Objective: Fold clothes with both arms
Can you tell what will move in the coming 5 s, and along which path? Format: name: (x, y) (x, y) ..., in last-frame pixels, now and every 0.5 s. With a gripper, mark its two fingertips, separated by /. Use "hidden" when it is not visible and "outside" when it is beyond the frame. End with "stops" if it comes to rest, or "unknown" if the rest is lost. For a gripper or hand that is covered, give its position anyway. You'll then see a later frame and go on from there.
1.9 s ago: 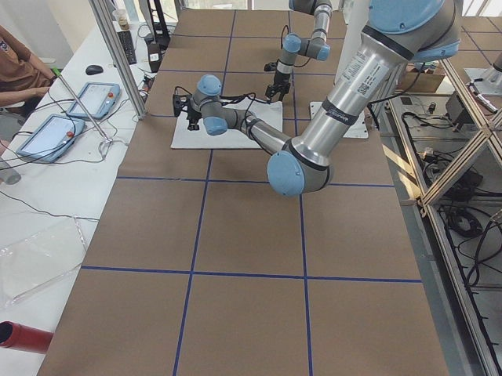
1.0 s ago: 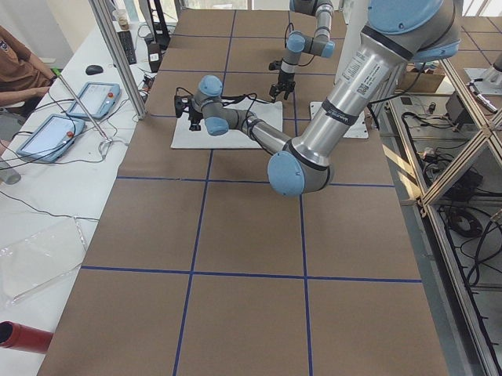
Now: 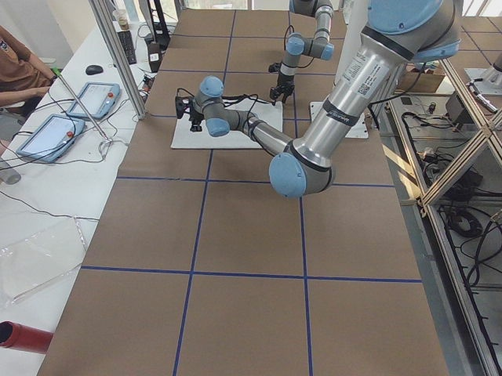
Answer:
white T-shirt with black trim: (229, 122) (229, 122) (229, 122) (229, 122) (229, 122) (229, 122) (229, 122) (231, 122) (235, 120) (240, 118) (240, 117)
robot's left gripper: (192, 130)/(191, 121) (193, 131)/(192, 122) (226, 130)/(223, 121) (273, 138)/(269, 130) (287, 145)/(282, 137) (286, 145)/(281, 138) (286, 147)/(281, 140) (285, 147)/(281, 141) (284, 141)/(284, 141) (289, 129)/(288, 128) (293, 117)/(292, 117)
robot's right gripper: (274, 106)/(283, 103) (277, 105)/(278, 105) (277, 101)/(278, 101) (277, 100)/(278, 100) (278, 100)/(278, 100) (278, 99)/(278, 99) (278, 99)/(278, 99) (278, 99)/(278, 99) (278, 99)/(278, 99) (286, 93)/(287, 93) (297, 87)/(297, 87)

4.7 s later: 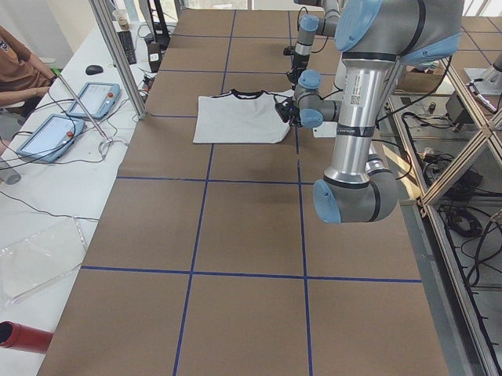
white T-shirt with black trim: (242, 117) (239, 117) (237, 116) (233, 115) (230, 115) (227, 116) stops
robot's left gripper: (290, 125)/(290, 125) (294, 112)/(294, 112) (271, 104)/(271, 104) (237, 109)/(237, 108) (217, 116)/(217, 116) (207, 123)/(207, 121) (189, 134)/(188, 127) (182, 135)/(182, 128) (190, 130)/(191, 123) (195, 132)/(196, 124) (196, 135)/(196, 127)
robot's right gripper: (293, 91)/(294, 91) (291, 83)/(292, 83) (265, 75)/(266, 75) (242, 77)/(243, 77) (224, 84)/(225, 84) (213, 90)/(214, 90) (196, 85)/(208, 84) (191, 77)/(204, 75) (200, 84)/(213, 82) (202, 93)/(216, 91) (205, 97)/(219, 96)

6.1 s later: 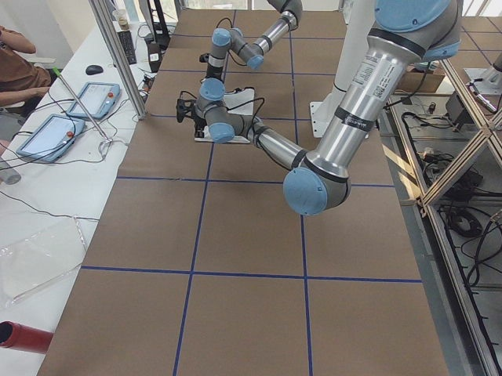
robot's left gripper: (196, 136)/(197, 127) (197, 136)/(197, 128) (196, 137)/(196, 129) (196, 147)/(197, 139) (187, 175)/(192, 166) (176, 209)/(183, 201) (177, 221)/(186, 210) (183, 237)/(197, 217) (191, 247)/(206, 223) (190, 247)/(205, 223) (194, 253)/(208, 229)
robot's right gripper: (210, 97)/(210, 97) (204, 95)/(205, 95) (198, 84)/(206, 82) (205, 62)/(216, 59) (224, 38)/(231, 34) (241, 25)/(243, 19) (250, 12)/(251, 6) (252, 6)/outside stops

